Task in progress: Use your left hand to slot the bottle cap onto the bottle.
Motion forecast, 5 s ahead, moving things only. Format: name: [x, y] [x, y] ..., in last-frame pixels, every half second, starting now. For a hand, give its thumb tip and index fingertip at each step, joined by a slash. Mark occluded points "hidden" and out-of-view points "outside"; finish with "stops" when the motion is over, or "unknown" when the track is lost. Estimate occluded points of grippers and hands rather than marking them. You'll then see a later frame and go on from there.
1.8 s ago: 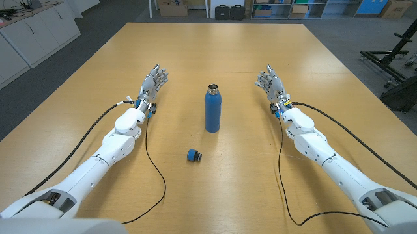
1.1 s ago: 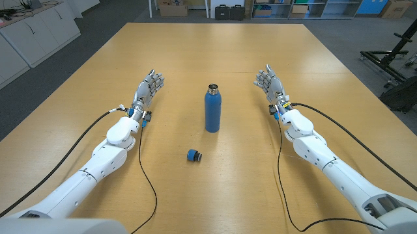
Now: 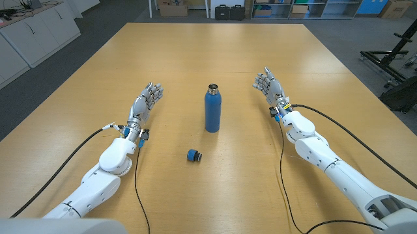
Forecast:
left robot hand: [151, 83]/[160, 85] [149, 90]/[157, 91] [146, 97]/[155, 97] [143, 104]/[151, 103] [139, 112]/[149, 110] [149, 120]/[155, 114] [159, 127]/[162, 119] [165, 132]/[167, 121] [170, 138]/[172, 123] [176, 144]/[177, 125] [174, 144]/[179, 128]
right robot hand: [266, 67]/[258, 74] [266, 68]/[259, 74] [267, 68]/[259, 75] [274, 66]/[264, 73] [276, 68]/[267, 74] [273, 69]/[264, 75] [270, 70]/[261, 76] [272, 71]/[262, 77] [273, 72]/[263, 79] stops

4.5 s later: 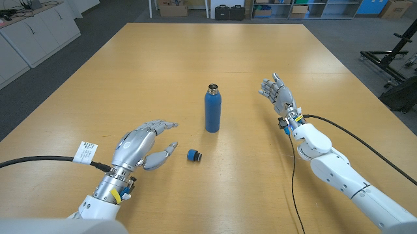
left robot hand: [176, 144]/[177, 125] [174, 144]/[179, 128] [173, 145]/[182, 130] [174, 149]/[186, 132] [179, 154]/[190, 135] [181, 158]/[192, 138] [183, 160]/[193, 140] [184, 162]/[194, 143] [185, 164]/[195, 146] [188, 164]/[197, 147] [189, 164]/[197, 148]

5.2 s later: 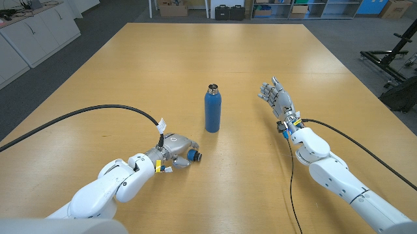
blue bottle cap: [194, 156] [195, 155] [195, 153] [192, 149] [189, 145] [183, 142] [176, 135] [168, 126] [158, 117] [150, 109] [146, 100]
left robot hand: [190, 163]/[197, 148] [191, 162]/[197, 149] [190, 161]/[197, 148] [188, 156]/[195, 144] [184, 153]/[191, 139] [179, 151]/[186, 136] [171, 144]/[178, 129] [164, 136]/[171, 121] [155, 125]/[161, 111] [147, 116]/[153, 103] [144, 107]/[150, 94]

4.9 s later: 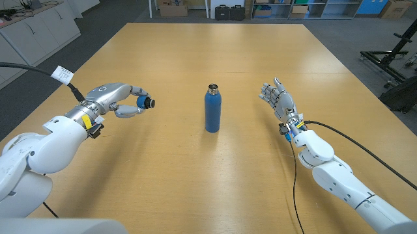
blue bottle cap: [145, 103] [149, 93] [154, 83] [162, 73] [168, 68] [178, 65] [186, 62] [193, 62] hidden hidden [210, 68]
left robot hand: [143, 110]/[149, 97] [146, 100]/[153, 87] [150, 90]/[158, 77] [156, 82]/[165, 68] [162, 77]/[172, 62] [169, 74]/[181, 59] [176, 70]/[190, 57] [184, 68]/[199, 56] [193, 68]/[207, 57] [199, 69]/[212, 60] [203, 71]/[217, 63]
right robot hand: [275, 78]/[265, 84] [276, 78]/[265, 84] [276, 78]/[265, 84] [276, 78]/[265, 84] [276, 79]/[265, 85] [276, 80]/[265, 86] [276, 81]/[266, 87] [279, 83]/[269, 88] [281, 85]/[270, 90] stops

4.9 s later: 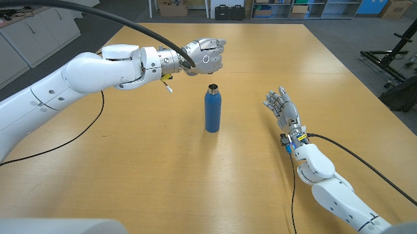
blue bottle cap: [210, 68] [211, 73] [210, 76] [211, 77] [211, 76] [211, 75] [211, 76] [211, 79] stops
left robot hand: [203, 70]/[216, 62] [205, 75]/[218, 68] [204, 79]/[217, 71] [205, 79]/[218, 72] [204, 78]/[217, 71] [203, 78]/[217, 70] [203, 79]/[216, 71] [203, 82]/[217, 74] stops

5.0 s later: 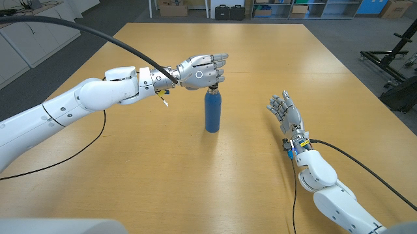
left robot hand: [205, 84]/[219, 76] [205, 84]/[219, 76] [205, 85]/[218, 77] [204, 87]/[218, 78] [204, 88]/[217, 79] [203, 89]/[217, 81] [203, 90]/[217, 82] [203, 91]/[216, 83] [204, 93]/[217, 85] stops

